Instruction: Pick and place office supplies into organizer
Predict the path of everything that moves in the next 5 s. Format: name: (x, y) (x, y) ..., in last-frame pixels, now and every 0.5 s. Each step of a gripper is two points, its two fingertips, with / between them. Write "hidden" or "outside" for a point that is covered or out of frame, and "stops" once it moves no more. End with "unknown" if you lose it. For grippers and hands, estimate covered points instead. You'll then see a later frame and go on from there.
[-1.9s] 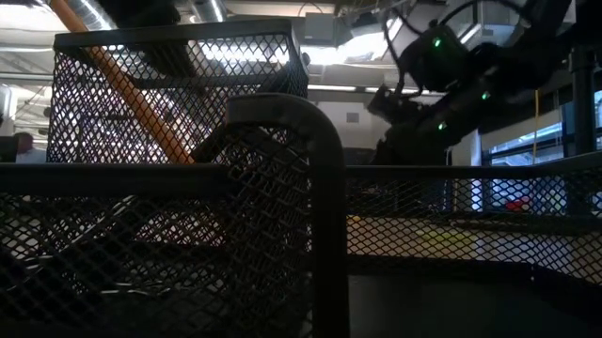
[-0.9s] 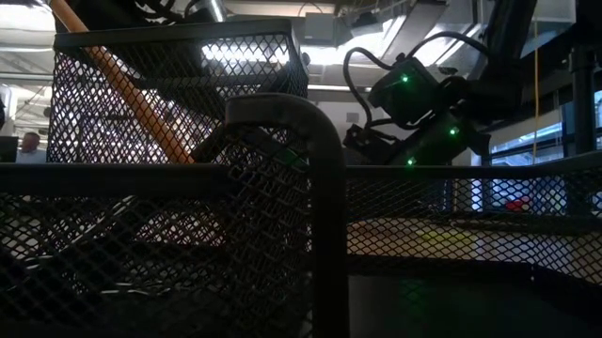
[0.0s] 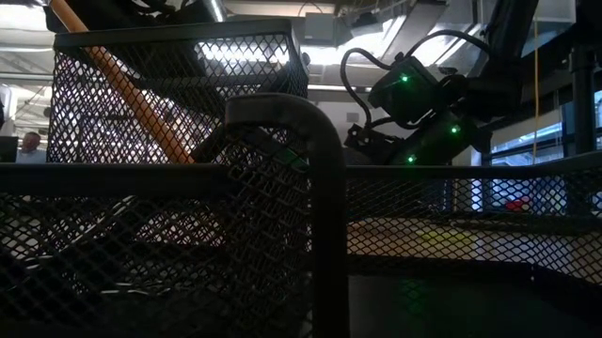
black pen: hidden hidden hidden hidden hidden (327, 120) (319, 90) (305, 94) (292, 90) (283, 86) (279, 80)
left gripper: (254, 141)/(240, 145) (254, 141)/(240, 145) (254, 141)/(240, 145) (254, 140)/(240, 143) (254, 138)/(240, 142) (254, 134)/(240, 138) (259, 120)/(243, 124) (263, 101)/(243, 105) (270, 91)/(251, 95) (274, 84)/(260, 87) (274, 79)/(268, 81)
right gripper: (344, 223)/(339, 222) (345, 223)/(340, 221) (346, 222)/(342, 221) (348, 192)/(344, 190) (350, 154)/(346, 152) (358, 110)/(355, 108) (358, 77)/(355, 75) (344, 81)/(340, 79) (338, 78)/(335, 77) (333, 77)/(329, 74) (334, 80)/(331, 72)

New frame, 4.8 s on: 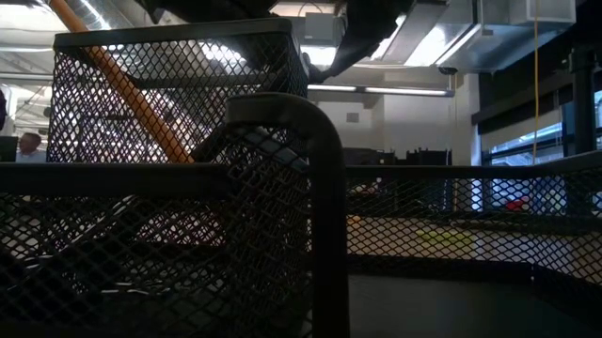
black pen: (279, 84) (277, 75) (275, 67) (274, 62) hidden hidden (188, 2) (188, 3) (204, 8) (224, 28) (241, 57)
left gripper: (273, 83)/(267, 84) (276, 74)/(269, 76) (279, 65)/(271, 67) (280, 60)/(273, 62) outside (258, 15)/(240, 9) (263, 14)/(246, 9) (273, 13)/(256, 9) (274, 19)/(259, 15) (272, 34)/(258, 30) (270, 53)/(258, 49)
right gripper: (330, 76)/(325, 73) (340, 87)/(338, 69) (350, 97)/(352, 65) (361, 118)/(364, 85) (374, 156)/(377, 142) (372, 159)/(374, 151) stops

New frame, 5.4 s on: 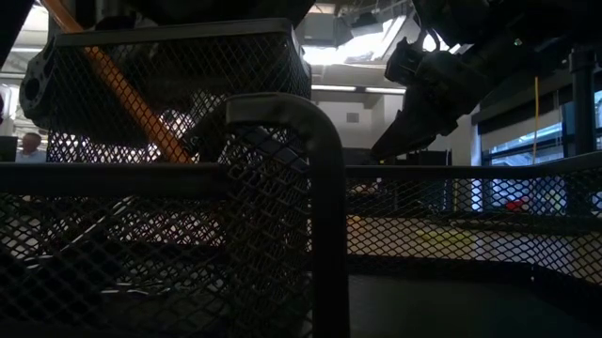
black pen: (254, 80) (258, 87) (262, 95) (259, 97) (252, 101) (251, 106) (250, 112) stops
left gripper: (268, 68)/(258, 64) (273, 72)/(262, 69) (280, 76)/(269, 72) (279, 77)/(266, 73) (275, 75)/(260, 72) (280, 77)/(251, 73) (286, 79)/(242, 75) (302, 82)/(245, 81) (287, 110)/(237, 110) (275, 124)/(233, 124) (267, 133)/(231, 133)
right gripper: (373, 159)/(373, 151) (373, 159)/(373, 151) (373, 159)/(373, 151) (373, 159)/(373, 151) (373, 159)/(373, 152) (373, 161)/(373, 153) (373, 162)/(373, 155) (374, 165)/(374, 158) (378, 174)/(377, 165) (372, 171)/(370, 163) (363, 166)/(361, 158)

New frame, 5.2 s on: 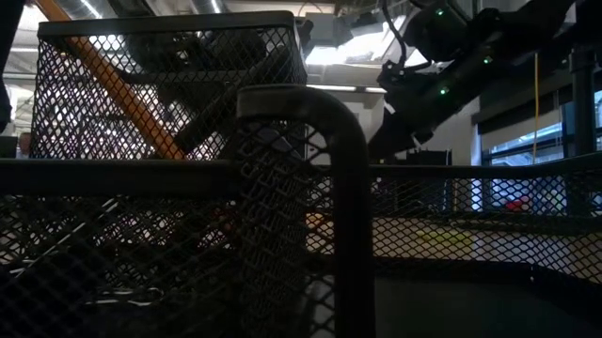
right gripper: (359, 163)/(357, 156) (389, 186)/(374, 180) (417, 204)/(390, 199) (431, 215)/(402, 210) (433, 222)/(405, 218) (424, 223)/(399, 220) (416, 223)/(395, 219) (403, 220)/(383, 216) (399, 214)/(379, 210) (399, 217)/(380, 213) (398, 220)/(382, 217)

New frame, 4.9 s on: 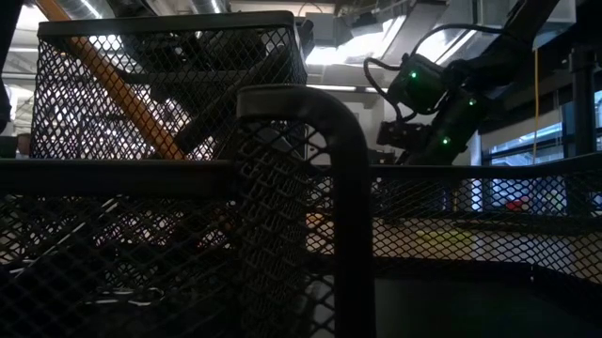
black binder clip: (395, 219) (395, 219) (392, 216) hidden hidden hidden (309, 71) stops
left gripper: (262, 134)/(229, 134) (262, 134)/(229, 134) (262, 134)/(229, 134) (262, 133)/(231, 133) (263, 132)/(232, 132) (271, 119)/(246, 120) (284, 98)/(267, 101) (292, 83)/(278, 87) (301, 75)/(289, 78) (302, 73)/(295, 76) (301, 74)/(296, 76)
right gripper: (399, 221)/(381, 217) (395, 220)/(385, 217) (393, 217)/(387, 215) (357, 189)/(351, 186) (320, 161)/(315, 158) (305, 120)/(301, 116) (303, 68)/(301, 65) (303, 54)/(301, 51) stops

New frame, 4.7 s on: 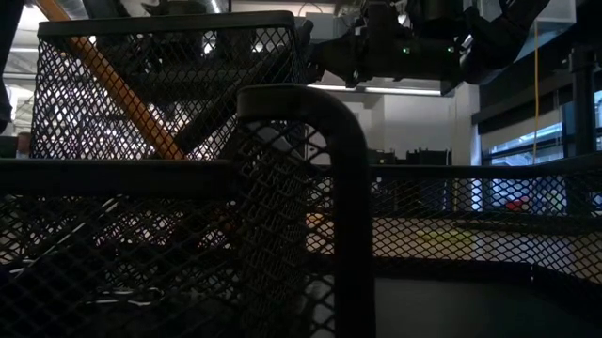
black binder clip: (308, 69) (306, 71) (281, 73) hidden hidden hidden hidden hidden (33, 116) (25, 175) (29, 221)
left gripper: (302, 73)/(296, 75) (300, 74)/(296, 76) (275, 73)/(270, 75) (232, 54)/(226, 56) outside outside outside outside (14, 103)/(7, 128) (23, 111)/(2, 123) outside
right gripper: (303, 55)/(301, 52) (301, 58)/(306, 52) (305, 71)/(314, 67) (330, 132)/(330, 127) (358, 177)/(344, 170) (362, 180)/(346, 173) (367, 186)/(349, 177) (373, 188)/(348, 174) (376, 189)/(346, 166) (376, 188)/(347, 163) (369, 183)/(353, 167)

